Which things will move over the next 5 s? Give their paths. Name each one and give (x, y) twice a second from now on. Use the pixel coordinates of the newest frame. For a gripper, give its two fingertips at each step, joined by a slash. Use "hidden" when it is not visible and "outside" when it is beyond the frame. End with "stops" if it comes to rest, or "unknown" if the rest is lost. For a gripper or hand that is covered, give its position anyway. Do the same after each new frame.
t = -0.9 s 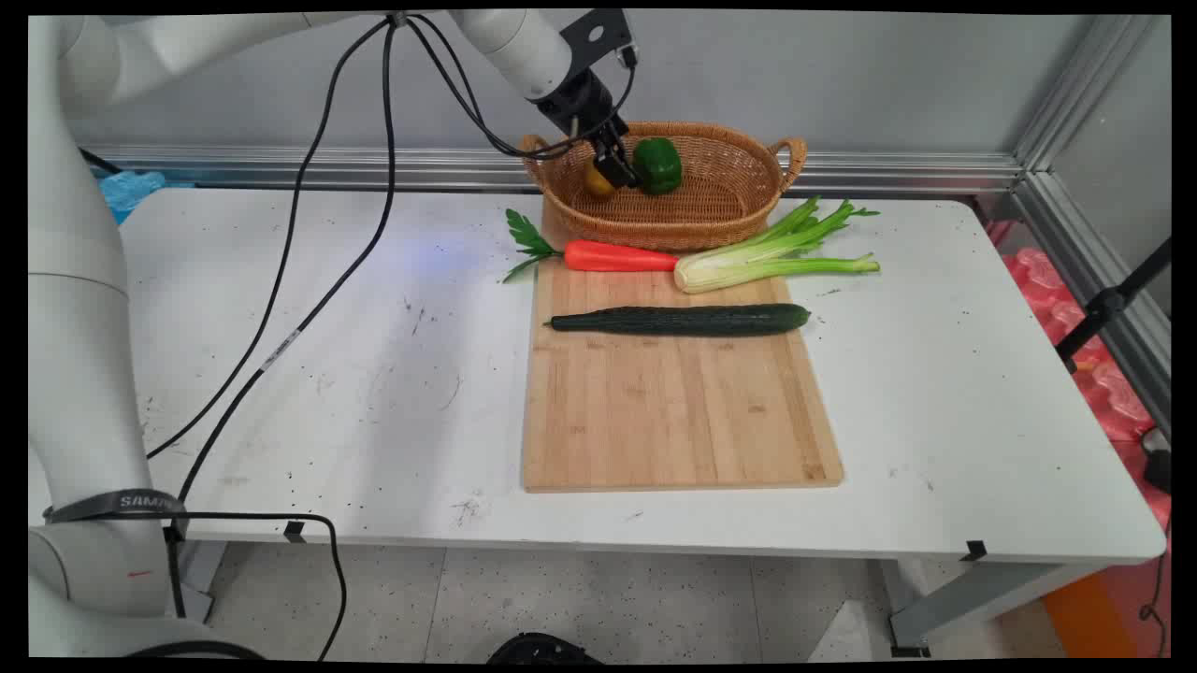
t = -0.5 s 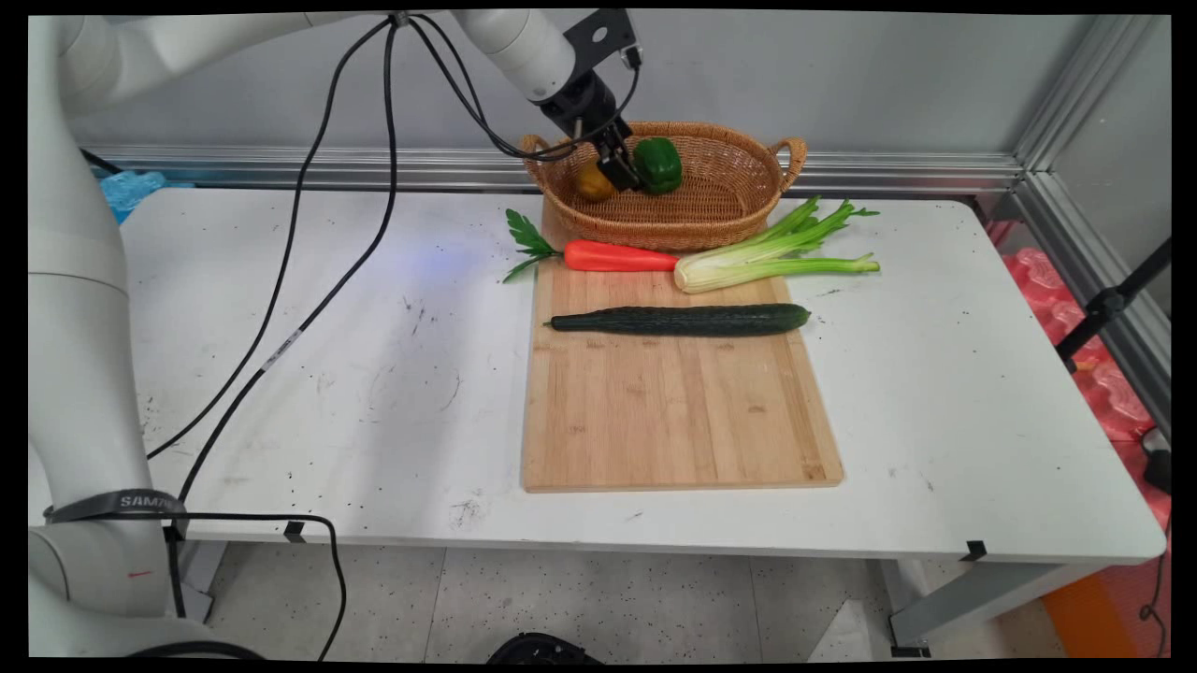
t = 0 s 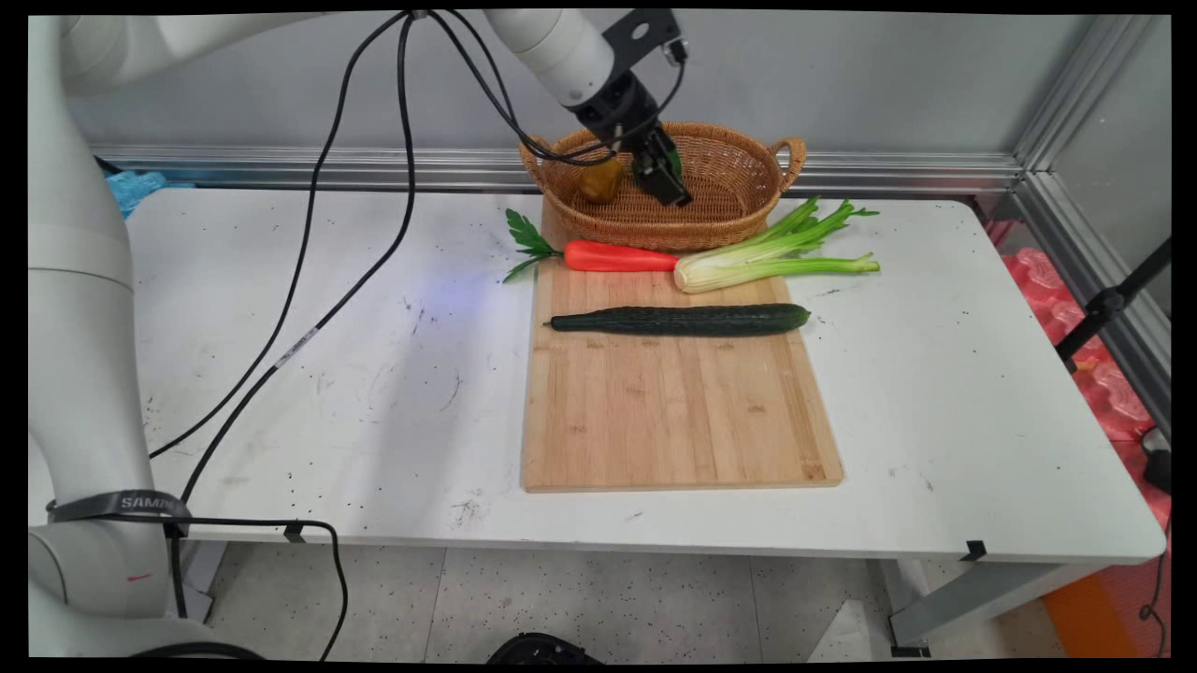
dark green cucumber: (683, 320) (683, 320) (683, 320) (683, 320) (683, 320) (683, 320) (686, 318) (700, 297) (709, 243) (713, 194) (706, 179)
black robot gripper: (681, 206)/(664, 185) (686, 252)/(670, 227) (692, 299)/(675, 269) (676, 319)/(662, 289) (660, 339)/(649, 310) (660, 342)/(651, 312) (662, 335)/(655, 314) (673, 314)/(665, 293) (679, 260)/(671, 240) (682, 211)/(674, 192) (678, 194)/(670, 176)

